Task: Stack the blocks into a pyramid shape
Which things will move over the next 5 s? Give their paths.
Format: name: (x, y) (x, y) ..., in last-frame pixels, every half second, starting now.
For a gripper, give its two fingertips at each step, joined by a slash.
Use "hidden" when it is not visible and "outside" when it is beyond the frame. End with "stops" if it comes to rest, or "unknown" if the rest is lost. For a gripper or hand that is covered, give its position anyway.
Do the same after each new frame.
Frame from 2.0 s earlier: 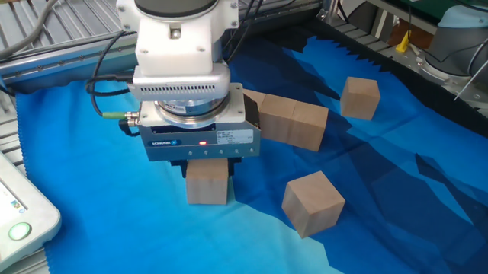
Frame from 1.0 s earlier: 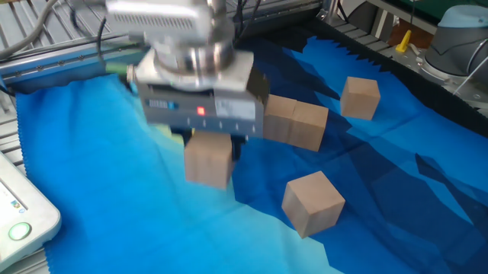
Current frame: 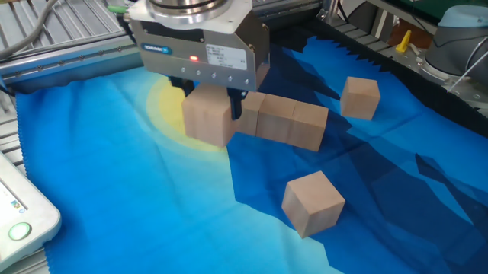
wooden cube: (210, 115) (218, 106) (226, 97) (226, 96) (213, 99) (214, 96) (226, 89) (235, 84) (247, 81) (253, 79) (253, 81)
gripper: (189, 104)/(236, 119) (199, 95)/(243, 110) (209, 86)/(251, 100) (210, 85)/(250, 99) (198, 87)/(236, 104) (200, 84)/(238, 102) (210, 79)/(250, 93) (219, 75)/(259, 87) (230, 76)/(270, 84) (235, 76)/(274, 82) (235, 77)/(274, 84)

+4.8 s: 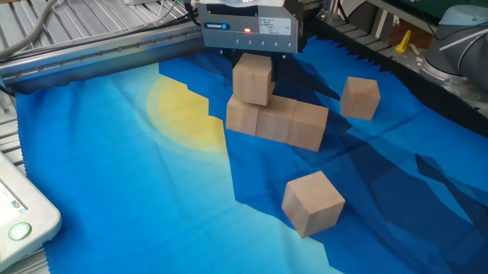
wooden cube: (253, 79) (252, 83) (250, 87) (246, 89) (242, 90) (234, 92) (231, 92) (240, 91) (251, 84) stops
gripper: (236, 76)/(274, 82) (234, 79)/(274, 86) (233, 82)/(272, 90) (229, 82)/(268, 92) (225, 82)/(265, 93) (219, 82)/(258, 96) (216, 82)/(254, 97) (223, 83)/(263, 95) (233, 79)/(273, 88) stops

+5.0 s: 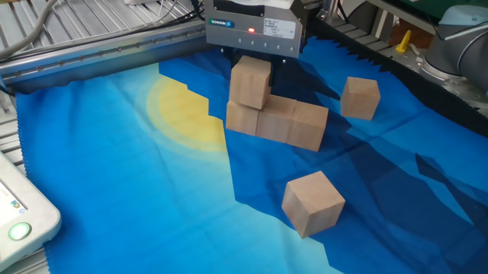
wooden cube: (251, 82) (253, 83) (253, 80) (258, 81) (258, 83) (260, 86) stops
gripper: (234, 76)/(274, 85) (236, 77)/(276, 87) (237, 73)/(277, 84) (241, 75)/(280, 86) (242, 78)/(280, 87) (242, 81)/(282, 89) stops

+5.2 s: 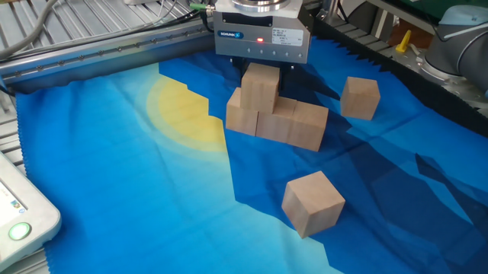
gripper: (242, 84)/(281, 92) (242, 84)/(282, 92) (242, 84)/(282, 92) (242, 85)/(281, 92) (241, 86)/(283, 93) (234, 84)/(292, 93) (231, 78)/(297, 88) (225, 65)/(289, 78) (213, 55)/(268, 75) (203, 53)/(243, 81) (184, 53)/(216, 81)

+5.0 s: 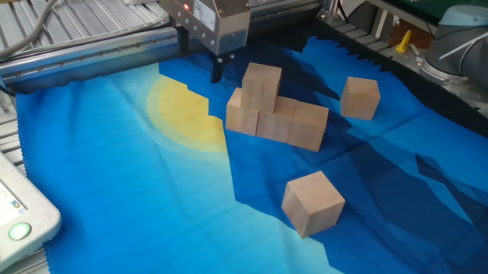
gripper: (184, 53)/(216, 81) (180, 51)/(214, 80) (176, 49)/(211, 79) (172, 61)/(209, 93) (191, 99)/(232, 139) (232, 134)/(275, 180) (252, 145)/(293, 195) (261, 151)/(298, 199) (264, 152)/(295, 194) (267, 154)/(291, 189) (276, 160)/(301, 198)

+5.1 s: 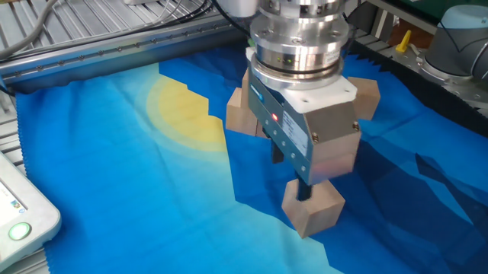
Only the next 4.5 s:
gripper: (278, 161)/(303, 199) (285, 171)/(310, 210) (288, 169)/(318, 218) (292, 171)/(324, 222) (296, 176)/(327, 225) (296, 182)/(321, 225) (295, 186)/(318, 228) (294, 186)/(319, 227) (294, 183)/(320, 224) (294, 179)/(322, 217)

